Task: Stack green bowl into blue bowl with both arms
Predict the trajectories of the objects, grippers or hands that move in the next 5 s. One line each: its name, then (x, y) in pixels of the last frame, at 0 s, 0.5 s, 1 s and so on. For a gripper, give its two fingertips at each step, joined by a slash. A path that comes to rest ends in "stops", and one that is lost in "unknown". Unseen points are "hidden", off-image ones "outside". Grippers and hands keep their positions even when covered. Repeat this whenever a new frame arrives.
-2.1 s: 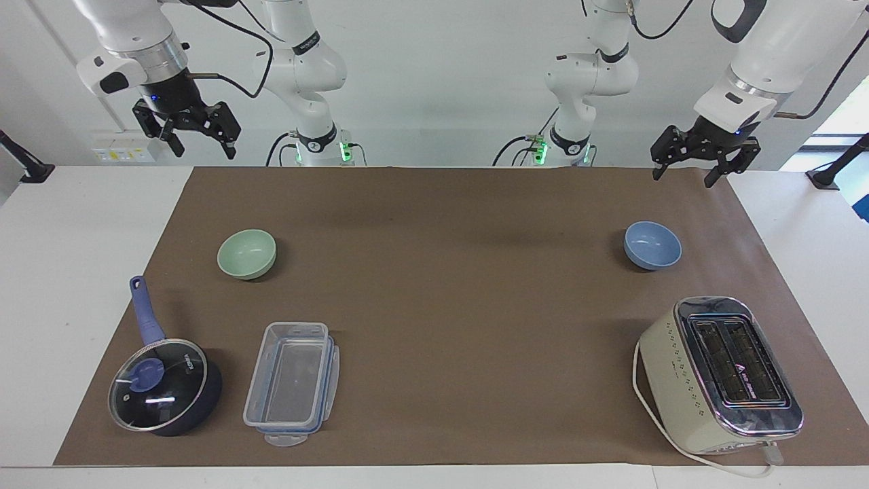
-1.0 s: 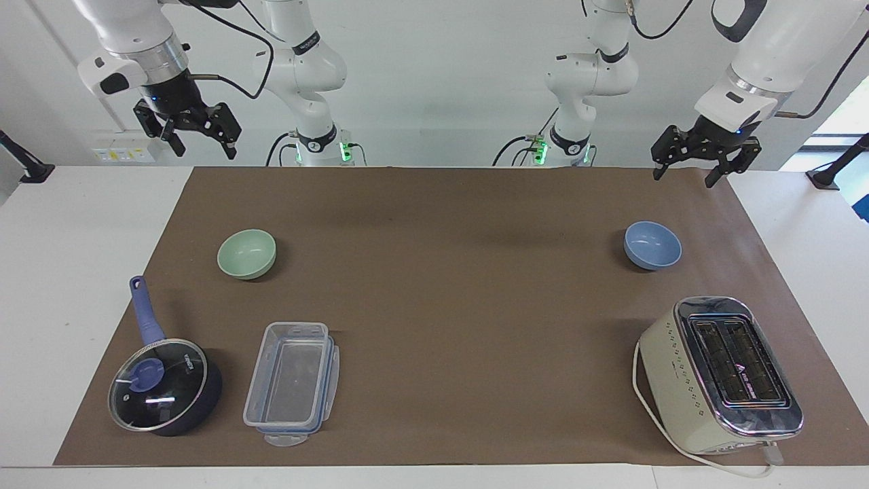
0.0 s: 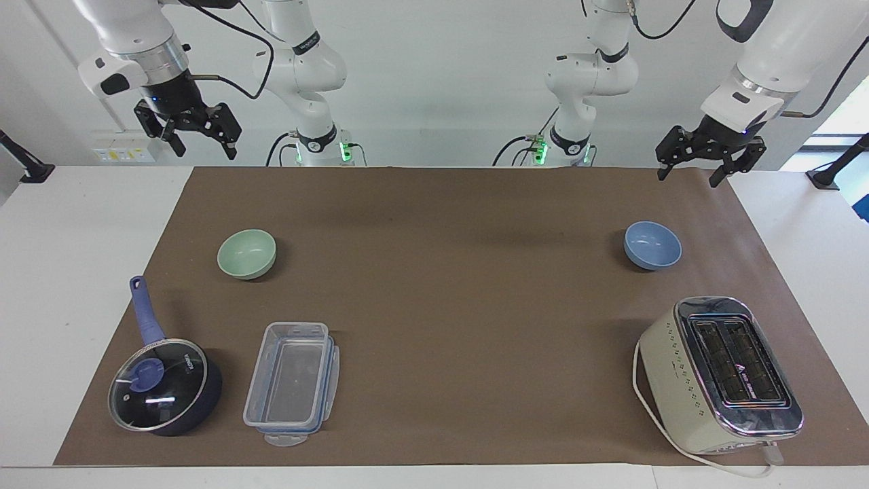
blue bowl: (653, 246) (653, 246) (653, 246) (653, 246) (653, 246) (653, 246) (653, 246) (656, 243) (641, 239) (603, 244) (558, 252)
robot's left gripper: (664, 177)/(712, 183) (671, 183)/(717, 188) (690, 203)/(733, 210) (694, 220)/(733, 229) (693, 230)/(725, 241) (675, 245)/(702, 256) (669, 249)/(687, 256) (679, 254)/(680, 255) (672, 247)/(674, 247) (629, 254)/(630, 254) (583, 258)/(584, 258)

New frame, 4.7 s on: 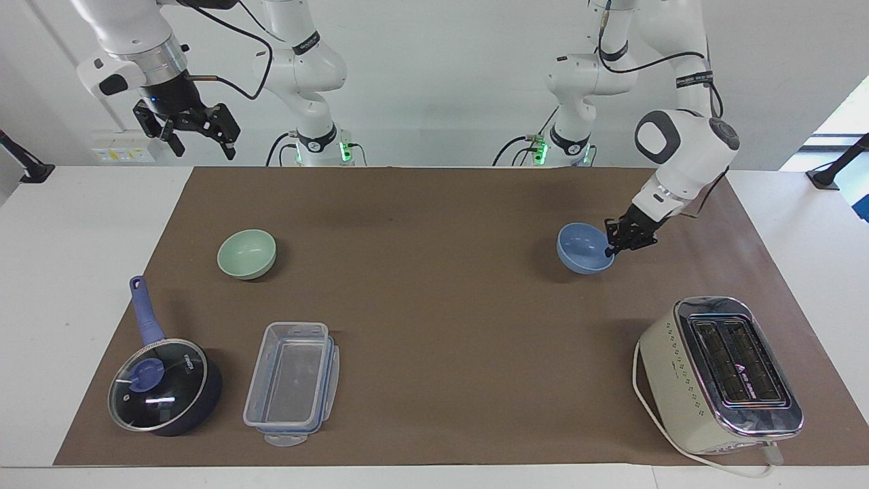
blue bowl: (585, 249) (540, 254) (486, 255) (466, 258) stops
robot's left gripper: (610, 256)/(612, 257) (563, 258)/(565, 258) (509, 258)/(511, 258) (489, 262)/(491, 263) (486, 262)/(495, 263) (511, 254)/(548, 257) (606, 226)/(648, 232) (659, 182)/(709, 188) (666, 185)/(717, 191) (662, 179)/(712, 185) (662, 174)/(711, 180)
robot's right gripper: (182, 153)/(230, 156) (182, 153)/(230, 156) (182, 153)/(229, 156) (181, 152)/(228, 156) (181, 152)/(228, 155) (188, 167)/(235, 169) (196, 230)/(238, 230) (203, 256)/(241, 254) (206, 257)/(243, 255) (220, 259)/(236, 258) (221, 255)/(223, 254)

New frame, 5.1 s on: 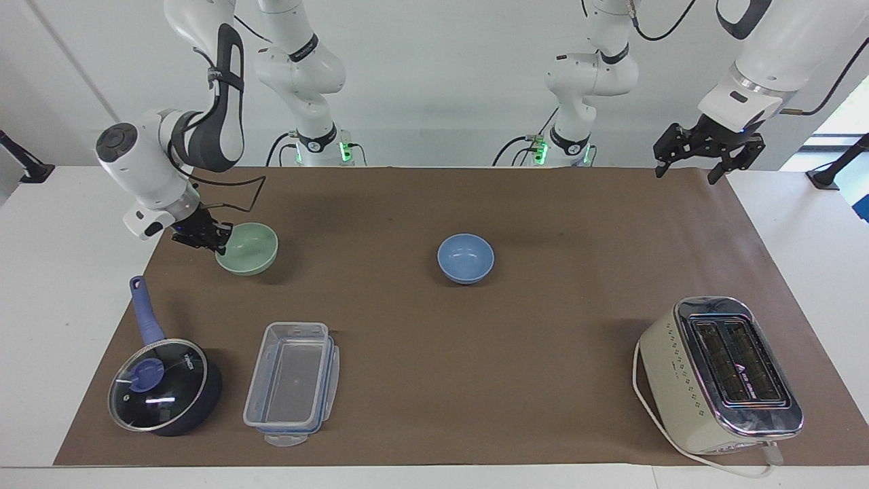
green bowl: (247, 249) (269, 234) (333, 228) (412, 231) (458, 235) (468, 243) (468, 246) (468, 247) stops
robot's right gripper: (220, 253)/(222, 253) (230, 236)/(232, 236) (297, 233)/(299, 232) (388, 235)/(390, 235) (428, 236)/(430, 236) (441, 245)/(442, 245) (442, 247)/(443, 247) stops

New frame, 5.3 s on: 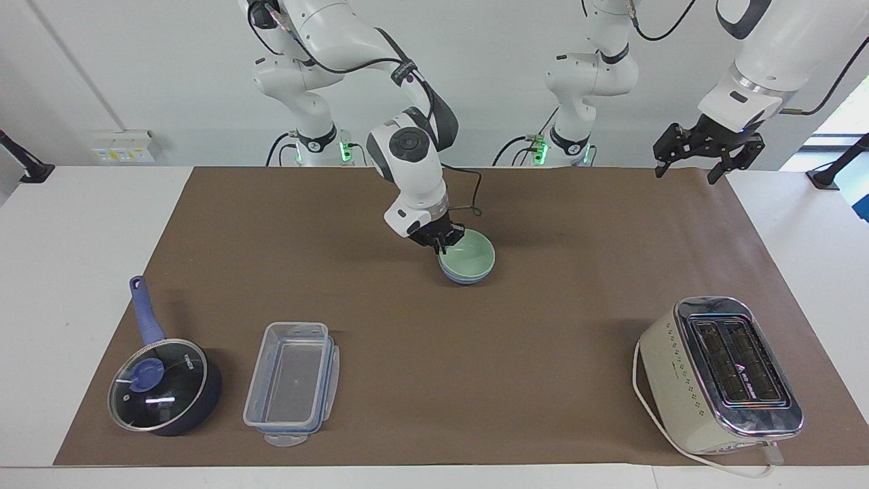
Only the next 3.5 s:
robot's right gripper: (439, 252)/(444, 252) (429, 254)/(448, 254) (370, 253)/(411, 255) (321, 210)/(364, 217) (276, 174)/(321, 182) (193, 157)/(239, 162) (192, 155)/(239, 160) (197, 149)/(244, 154)

